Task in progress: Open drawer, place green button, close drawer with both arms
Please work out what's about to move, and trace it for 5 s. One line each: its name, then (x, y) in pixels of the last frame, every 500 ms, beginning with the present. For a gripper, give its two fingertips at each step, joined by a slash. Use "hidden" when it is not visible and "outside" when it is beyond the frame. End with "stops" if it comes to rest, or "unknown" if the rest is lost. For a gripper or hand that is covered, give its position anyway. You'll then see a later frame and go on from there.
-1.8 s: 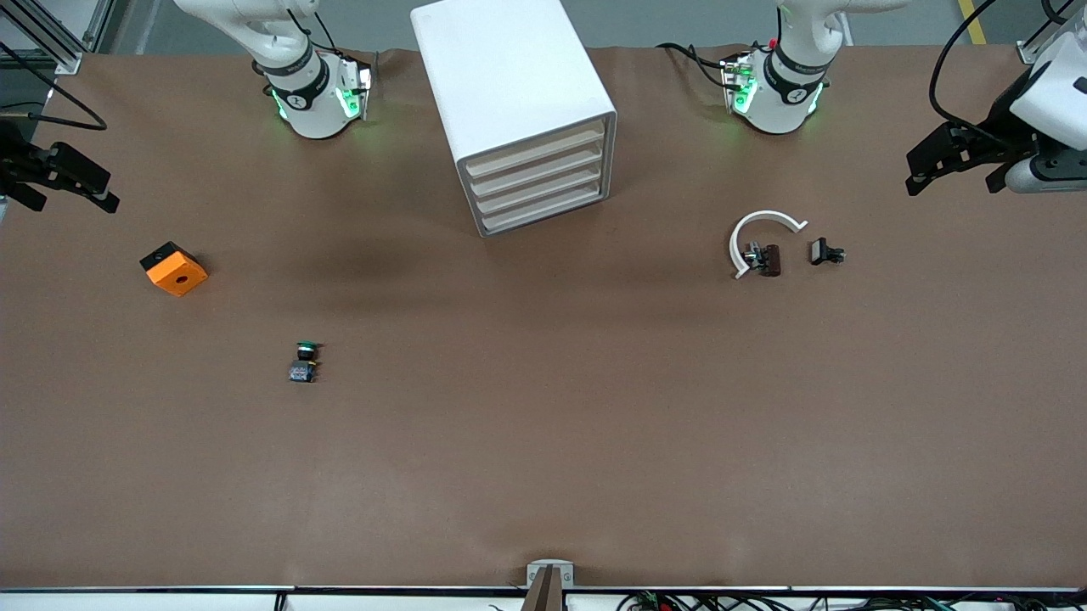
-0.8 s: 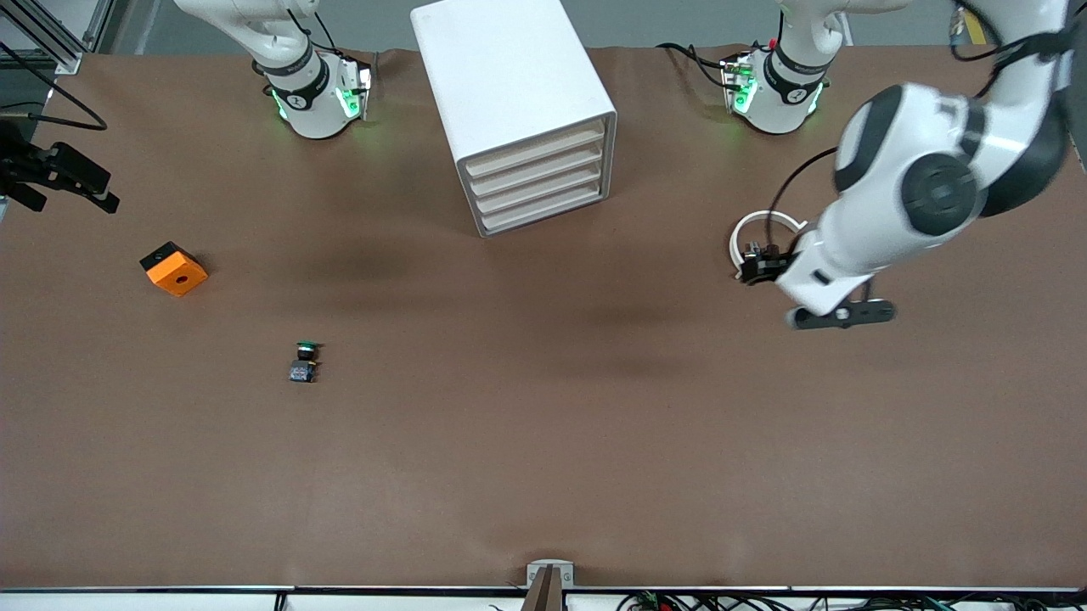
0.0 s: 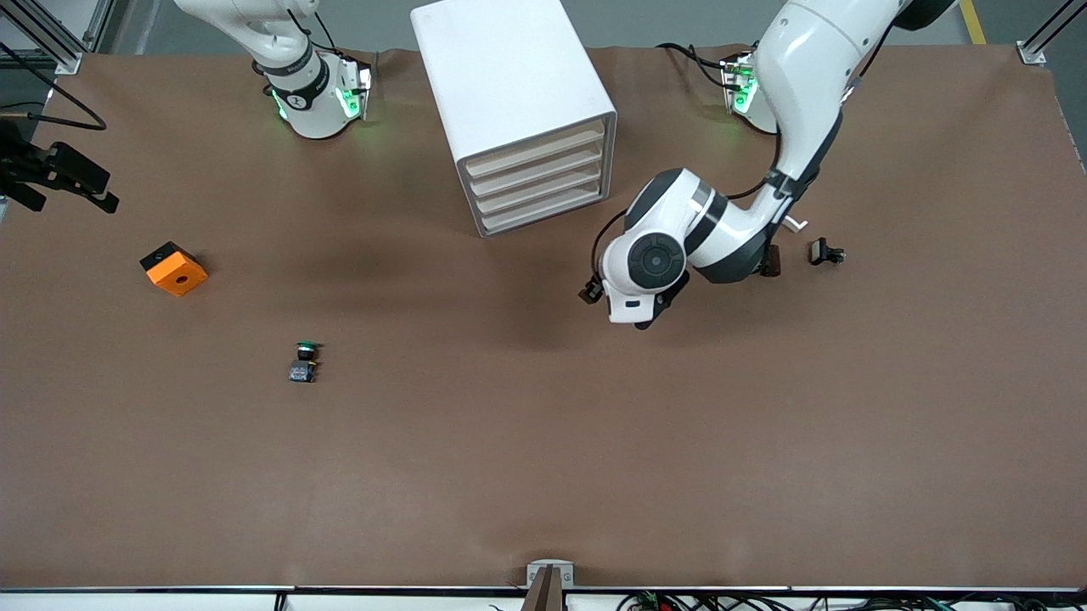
white drawer: (525, 154) (525, 154) (525, 154) (525, 154) (525, 155) (528, 162) (533, 174) (543, 197) (549, 210) stops
robot's left gripper: (590, 285)/(619, 249) (569, 258)/(574, 215) (560, 240)/(556, 202) (547, 215)/(543, 193) (537, 198)/(535, 179) (538, 190)/(537, 185) (545, 212)/(544, 207) (560, 243)/(559, 238) (567, 268)/(563, 252) (591, 311)/(590, 266) (635, 362)/(648, 313)
robot's right gripper: (45, 205)/(113, 207) (45, 205)/(113, 207) (45, 205)/(113, 207) (44, 205)/(112, 207) (43, 205)/(111, 207) (42, 204)/(109, 207) (41, 204)/(109, 207) (48, 210)/(115, 212) (116, 271)/(177, 271) (224, 307)/(275, 308) (266, 339)/(312, 341)

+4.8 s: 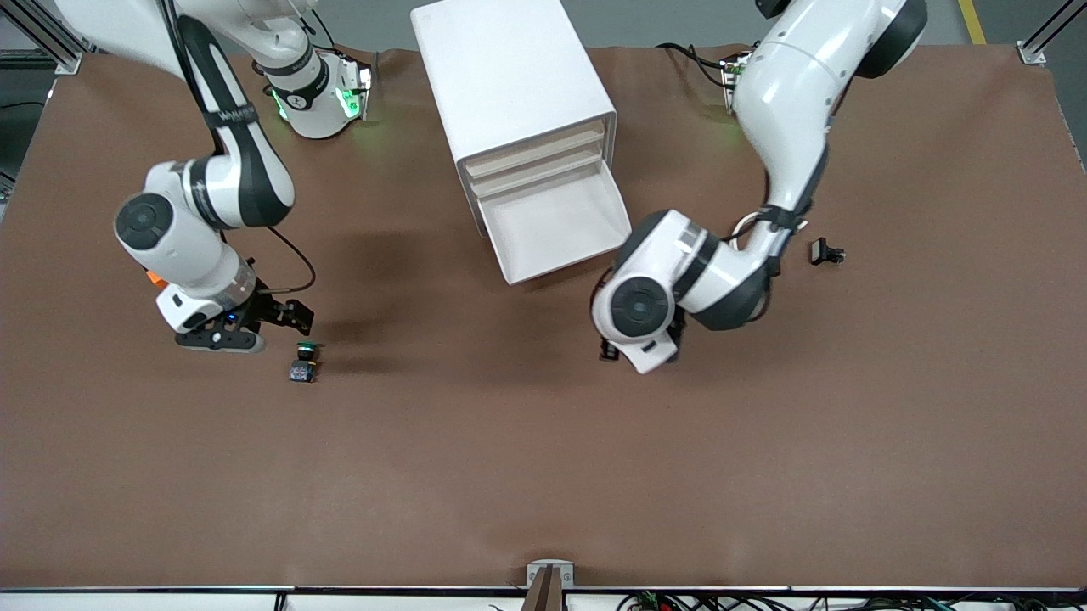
green push button: (304, 362) (304, 362) (304, 362) (304, 362) (339, 338) (434, 279) (507, 238) (538, 224) (553, 224) (559, 229) (558, 236)
robot's left gripper: (605, 340)/(612, 292) (682, 390)/(710, 344) (789, 397)/(839, 368) (837, 363)/(897, 346) (866, 312)/(931, 301) (876, 279)/(945, 273) (922, 266)/(998, 264) (954, 234)/(1032, 234) (964, 215)/(1043, 214) (962, 200)/(1041, 200) (959, 192)/(1038, 192)
robot's right gripper: (256, 328)/(302, 330) (275, 353)/(319, 356) (282, 360)/(323, 363) (296, 364)/(315, 366) (315, 341)/(335, 347) (430, 273)/(448, 284) (499, 233)/(515, 246) (529, 223)/(545, 235) (543, 225)/(558, 236) (550, 232)/(565, 243) (548, 232)/(570, 248)

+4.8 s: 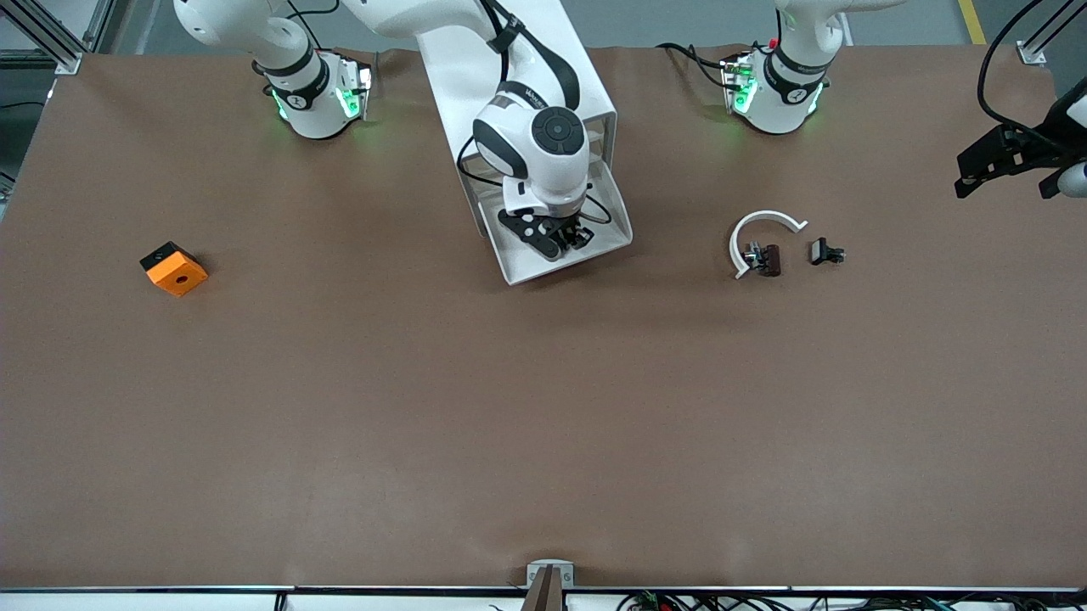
white drawer: (552, 216) (552, 216) (552, 216) (552, 216) (552, 216) (552, 216) (552, 216) (552, 216) (552, 216) (548, 207) (539, 185)
robot's left gripper: (960, 193)/(1039, 193) (957, 191)/(1035, 191) (955, 189)/(1033, 189) (955, 188)/(1033, 188) (950, 188)/(1028, 189) (905, 216)/(976, 221) (774, 276)/(833, 279) (660, 293)/(711, 293) (601, 289)/(645, 282) (577, 271)/(619, 262) (547, 233)/(588, 221)
robot's right gripper: (551, 234)/(566, 245) (544, 227)/(580, 252) (513, 256)/(556, 279) (360, 304)/(413, 318) (159, 308)/(220, 304) (81, 272)/(144, 270) (48, 262)/(113, 262) (12, 223)/(83, 223) (22, 206)/(93, 205) (32, 184)/(103, 180) (48, 170)/(117, 165)

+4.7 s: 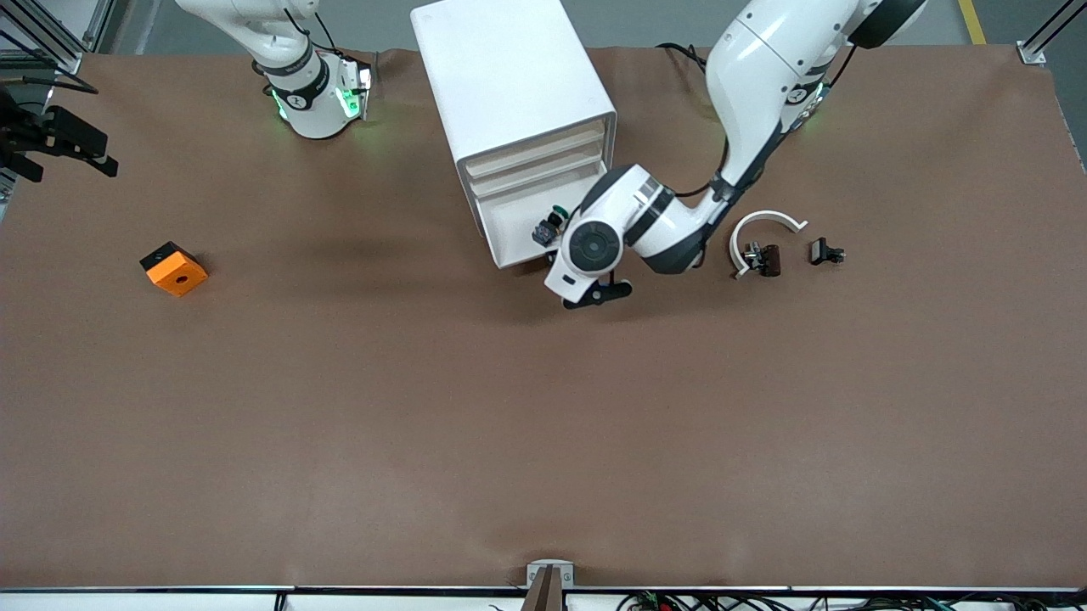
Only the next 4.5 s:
green push button: (550, 226) hidden hidden (530, 180) stops
white drawer: (545, 200) (533, 173) (525, 154) stops
robot's left gripper: (560, 255)/(602, 245) (542, 215)/(582, 203) (536, 203)/(575, 188) (552, 265)/(594, 247) (656, 324)/(707, 302) (800, 312)/(867, 296) (894, 254)/(971, 252) (910, 211)/(988, 209) (914, 195)/(994, 196) (916, 194)/(993, 196)

